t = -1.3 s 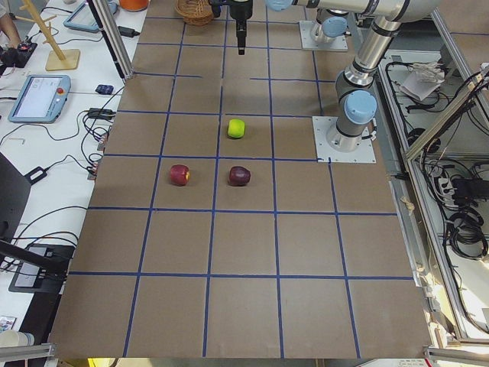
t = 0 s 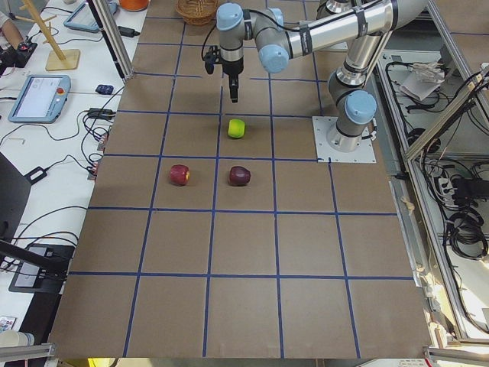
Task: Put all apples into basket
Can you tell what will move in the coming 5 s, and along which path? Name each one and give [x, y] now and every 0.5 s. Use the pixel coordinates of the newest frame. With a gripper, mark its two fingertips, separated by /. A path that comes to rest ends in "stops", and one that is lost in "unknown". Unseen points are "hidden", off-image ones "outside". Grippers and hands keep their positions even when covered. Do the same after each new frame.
green apple: [236, 128] [236, 128] [236, 128] [235, 128] [233, 108] [230, 88] [227, 70] [227, 70] [227, 70] hidden hidden
robot's left gripper: [235, 101]/[235, 85] [235, 127]/[235, 112] [238, 135]/[238, 120] [235, 134]/[236, 120] [228, 101]/[224, 88] [231, 79]/[226, 67] [226, 76]/[222, 61] [215, 79]/[211, 64] [215, 103]/[217, 90] [226, 137]/[232, 121] [235, 172]/[241, 154]
robot's right gripper: outside outside outside outside outside outside [232, 4]/outside [230, 18]/[229, 8] [232, 49]/[228, 39] [232, 65]/[227, 56] [232, 73]/[228, 65]

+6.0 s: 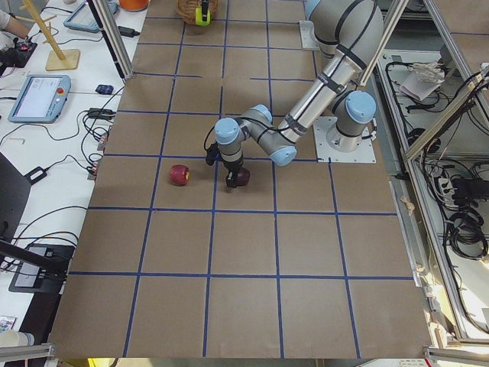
dark purple-red apple: [239, 176] [228, 133] [223, 94] [228, 69] [227, 73] [227, 75] [228, 74] [230, 74] [224, 62] [215, 46] [206, 29]
red apple with yellow patch: [180, 175] [180, 175] [180, 175] [180, 175] [180, 175] [180, 175] [180, 175] [180, 175] [185, 159] [192, 137] [198, 115]
robot's left gripper: [235, 186]/[240, 169] [226, 156]/[228, 142] [218, 100]/[216, 88] [227, 79]/[225, 69] [221, 77]/[219, 64] [201, 85]/[201, 71] [184, 130]/[189, 114] [176, 171]/[184, 154] [173, 188]/[182, 171] [178, 178]/[185, 164] [192, 139]/[195, 125]
robot's right gripper: [205, 25]/[206, 17] outside outside outside outside [200, 12]/[200, 3] [211, 45]/[211, 35] [226, 68]/[225, 58] [230, 76]/[229, 68] [229, 80]/[228, 71] [209, 50]/[211, 42]

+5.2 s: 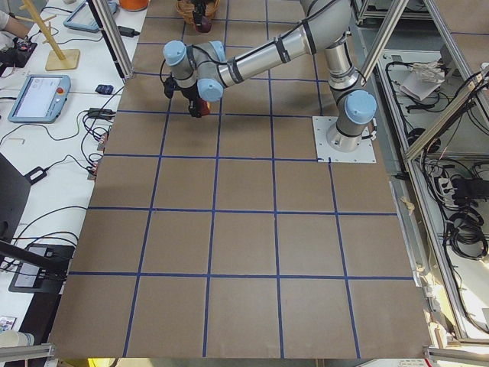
dark purple-red apple: [203, 24] hidden hidden hidden hidden hidden [196, 2] [196, 2] hidden hidden hidden
red apple with yellow patch: [201, 107] [223, 74] [226, 70] [228, 69] [229, 69] [229, 70] [230, 70] [230, 70] [223, 57] [214, 39] [204, 21]
robot's left gripper: [199, 120]/[200, 107] [223, 82]/[222, 71] [228, 81]/[227, 69] [221, 80]/[220, 66] [231, 67]/[230, 52] [237, 61]/[235, 46] [233, 58]/[232, 42] stops
robot's right gripper: [201, 33]/[204, 25] [196, 3]/outside outside outside [203, 34]/[208, 25] [220, 64]/[222, 54] [223, 71]/[227, 60] [224, 74]/[231, 63] [225, 74]/[231, 66] [215, 59]/[222, 53] [198, 20]/[204, 14]

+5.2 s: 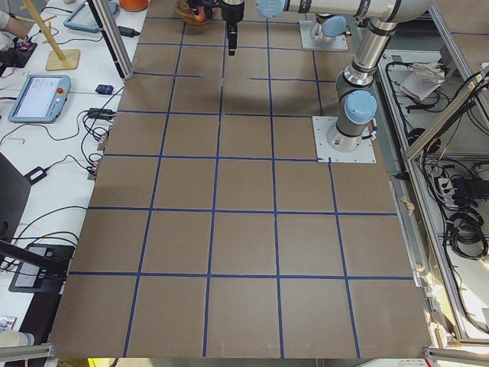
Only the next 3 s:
red apple with yellow patch: [201, 15] [195, 11] [189, 8] [190, 7] [196, 7] stops
robot's right gripper: [196, 10]/[201, 3] outside outside outside outside outside outside

